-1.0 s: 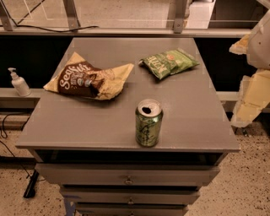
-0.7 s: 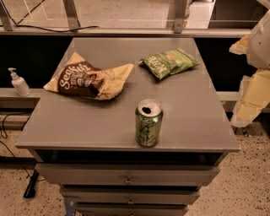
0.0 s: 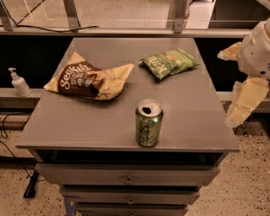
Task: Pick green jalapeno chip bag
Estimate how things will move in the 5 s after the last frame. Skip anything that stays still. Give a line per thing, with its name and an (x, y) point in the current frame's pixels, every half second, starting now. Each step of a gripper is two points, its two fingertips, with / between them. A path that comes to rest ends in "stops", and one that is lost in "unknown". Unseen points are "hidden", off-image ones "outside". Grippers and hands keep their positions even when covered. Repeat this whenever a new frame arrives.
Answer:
green jalapeno chip bag: (168, 63) (168, 63) (168, 63) (168, 63) (168, 63) (168, 63) (168, 63) (168, 63) (168, 62) (166, 60) (160, 52)
robot gripper: (230, 125)/(219, 56) (212, 113)/(206, 51) (199, 104)/(198, 47) (188, 96)/(192, 43) (177, 89)/(185, 39) (170, 82)/(183, 39) (167, 78)/(182, 41) (167, 74)/(178, 49) (169, 66)/(174, 56) (168, 60)/(171, 56) (164, 49)/(166, 45)

